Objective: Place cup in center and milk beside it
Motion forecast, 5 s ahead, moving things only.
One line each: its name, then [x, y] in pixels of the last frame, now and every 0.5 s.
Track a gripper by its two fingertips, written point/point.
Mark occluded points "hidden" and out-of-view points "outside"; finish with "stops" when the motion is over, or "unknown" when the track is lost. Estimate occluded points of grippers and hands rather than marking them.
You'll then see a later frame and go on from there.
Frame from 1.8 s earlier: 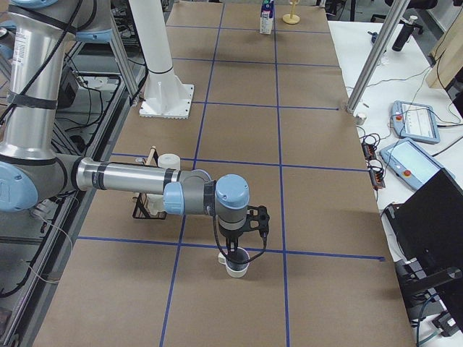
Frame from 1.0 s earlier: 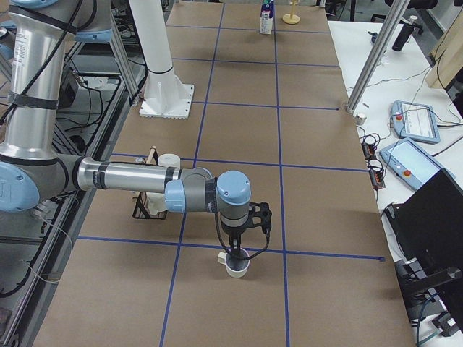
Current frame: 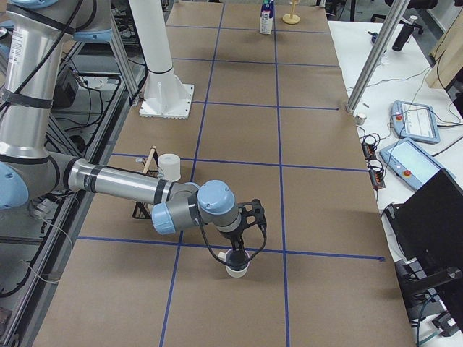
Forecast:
white mug with dark interior: [236, 263] [236, 263] [236, 263] [236, 263] [231, 262] [239, 244] [264, 188] [267, 149] [259, 123] [251, 97] [248, 91]
robot's right gripper: [236, 230]/[242, 254] [230, 252]/[234, 278] [237, 260]/[240, 283] [236, 264]/[238, 281] [232, 273]/[232, 274] [241, 249]/[241, 251] [266, 194]/[266, 195] [283, 133]/[283, 134] [267, 101]/[266, 102] [249, 88]/[248, 89] [246, 90]/[245, 91]

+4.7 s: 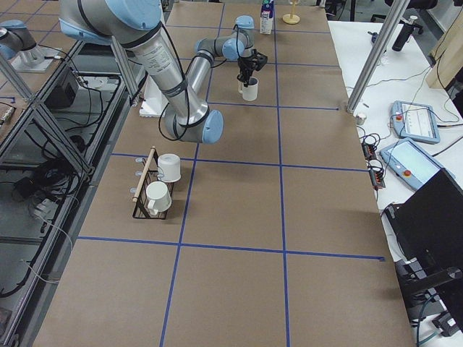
white mug with dark interior: [249, 89] [248, 92] [247, 95] stops
robot's left gripper: outside outside outside outside outside outside [278, 3]/[271, 8] [271, 8]/[268, 10] [269, 10]/[268, 10] [269, 7]/[269, 7] [270, 6]/[270, 6]
robot's right gripper: [246, 88]/[246, 88] [248, 91]/[247, 93] [260, 77]/[254, 84] [282, 91]/[279, 105] [282, 146]/[286, 165] [261, 191]/[267, 216] [247, 209]/[252, 236] [241, 217]/[245, 244] [235, 222]/[238, 249] [230, 226]/[232, 254] [229, 227]/[232, 255]

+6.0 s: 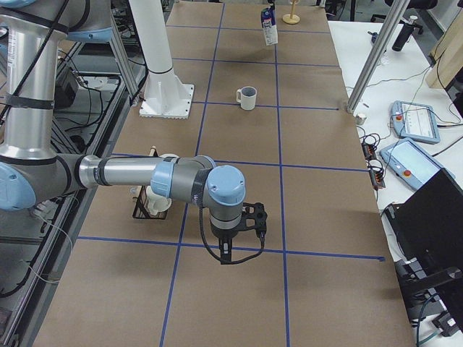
blue and white milk carton: [269, 26] [269, 41] [262, 60] [255, 72] [251, 75] [247, 77] [250, 79] stops
robot's left gripper: [271, 11]/[271, 11] [272, 25]/[272, 25] [266, 48]/[266, 48] [258, 58]/[258, 58] [251, 62]/[251, 62] [250, 63]/[250, 63] [251, 62]/[251, 63] [253, 57]/[250, 63] [272, 35]/[266, 42] outside/[275, 2] outside
robot's right gripper: [225, 231]/[225, 259] [214, 239]/[212, 268] [203, 251]/[198, 281] [202, 254]/[196, 284] [200, 256]/[195, 286] [200, 257]/[194, 287] [200, 256]/[194, 287] [200, 256]/[194, 286] [199, 258]/[193, 288] [201, 257]/[195, 287] [204, 254]/[199, 284]

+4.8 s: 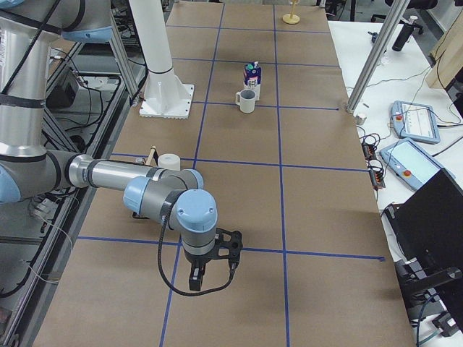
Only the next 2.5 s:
robot's right gripper: [204, 254]/[198, 284] [204, 256]/[199, 286] [208, 252]/[205, 282] [210, 249]/[208, 278] stops

